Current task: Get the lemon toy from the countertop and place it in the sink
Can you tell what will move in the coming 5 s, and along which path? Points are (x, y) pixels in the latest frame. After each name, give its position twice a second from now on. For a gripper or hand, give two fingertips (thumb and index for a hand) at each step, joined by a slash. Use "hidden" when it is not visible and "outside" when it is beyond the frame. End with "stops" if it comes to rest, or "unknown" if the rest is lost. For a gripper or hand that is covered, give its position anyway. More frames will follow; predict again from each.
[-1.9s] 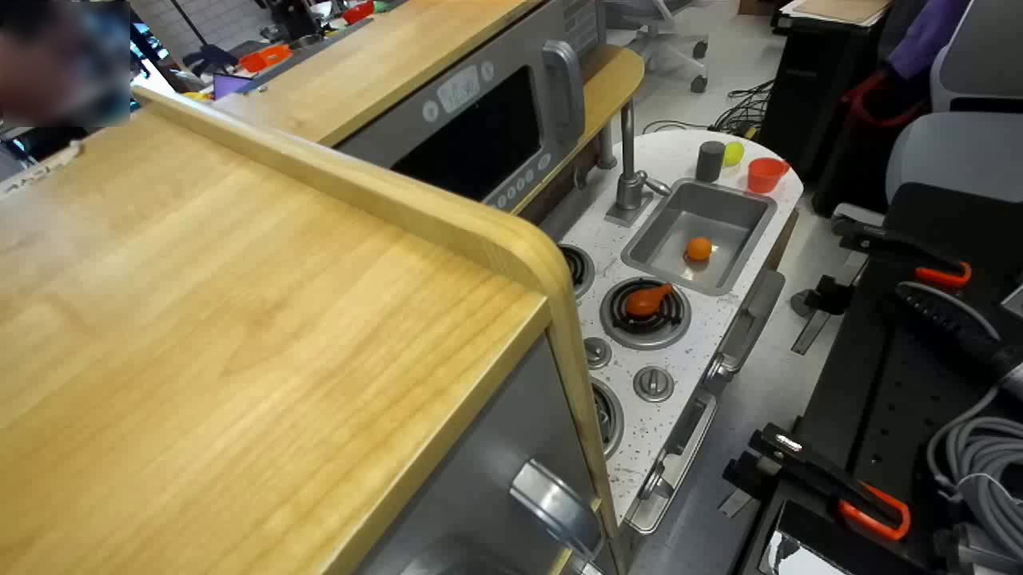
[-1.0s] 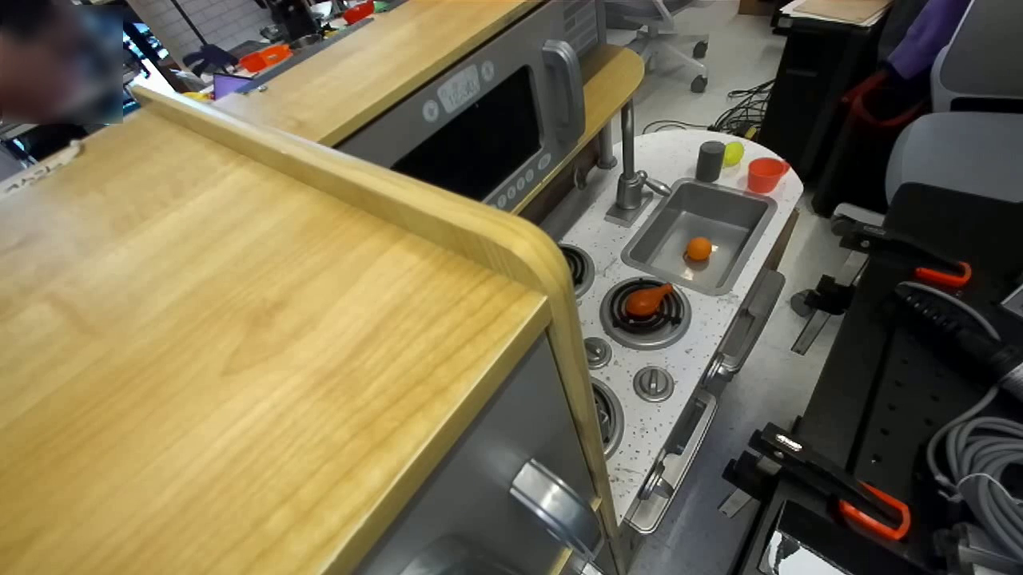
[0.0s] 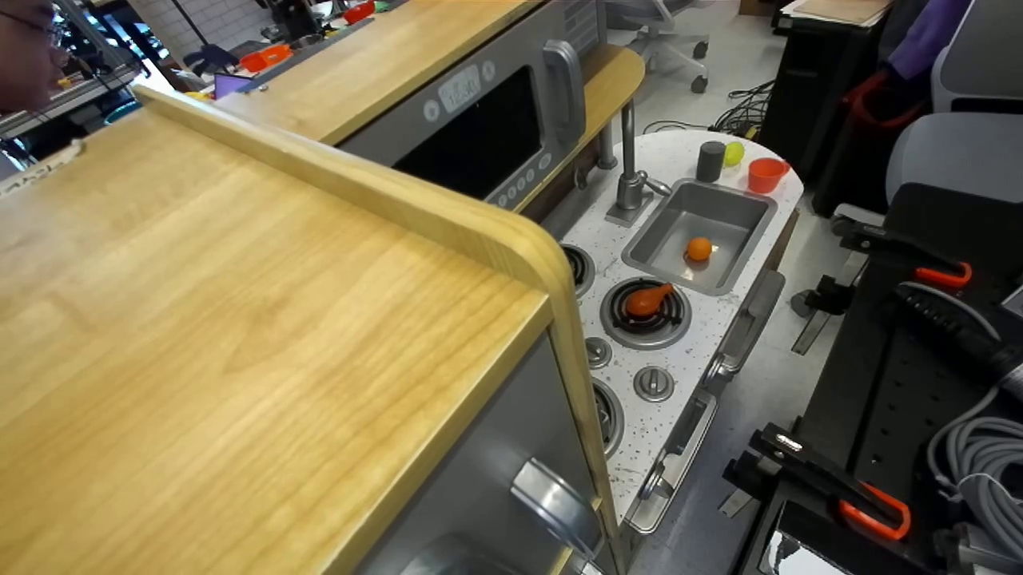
yellow-green lemon toy: (732, 153) (732, 153) (732, 153) (732, 153) (732, 153) (732, 153) (732, 153) (732, 153) (732, 153) (731, 151) (729, 130)
human hand: outside outside outside outside outside outside outside (991, 43)/(975, 88) (976, 49)/(961, 88) (1009, 34)/(994, 58) outside
gripper: outside outside outside (848, 2)/(785, 4) (833, 72)/(774, 66) (804, 93)/(750, 83) (778, 128)/(730, 118) (757, 144)/(710, 135) (757, 161)/(711, 154) (745, 154)/(721, 154) (740, 133)/(720, 132)

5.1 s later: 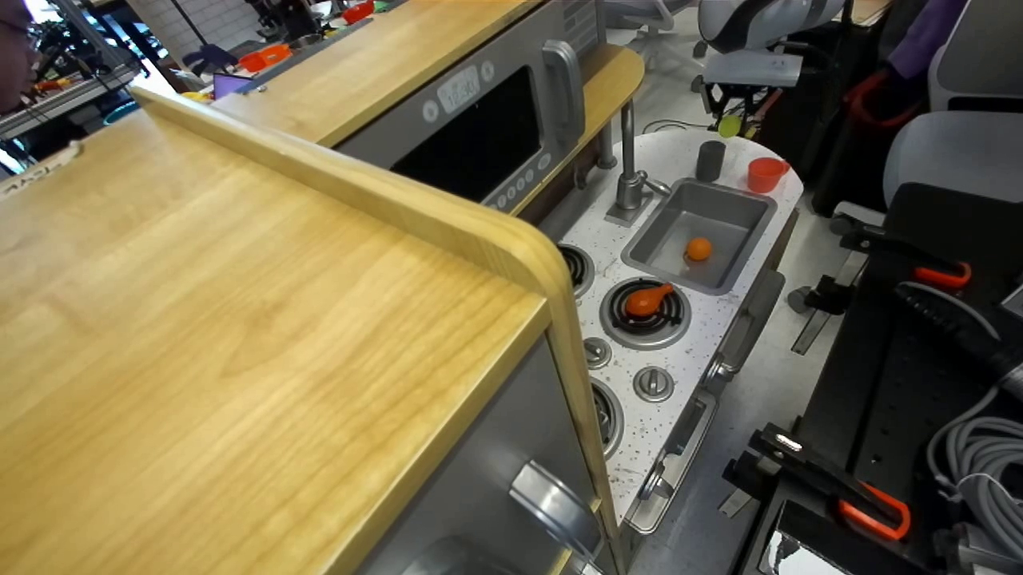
yellow-green lemon toy: (729, 126) (713, 101) (710, 137) (718, 173) (726, 209) (729, 241) (722, 256) (716, 263) (712, 270) stops
gripper: (740, 129)/(720, 128) (722, 103)/(701, 104) (717, 140)/(695, 144) (753, 195)/(733, 204) (750, 213)/(733, 225) (731, 242)/(716, 255) (717, 250)/(704, 263) (713, 260)/(701, 273) (709, 272)/(698, 286) (710, 260)/(692, 284) (718, 215)/(690, 247)

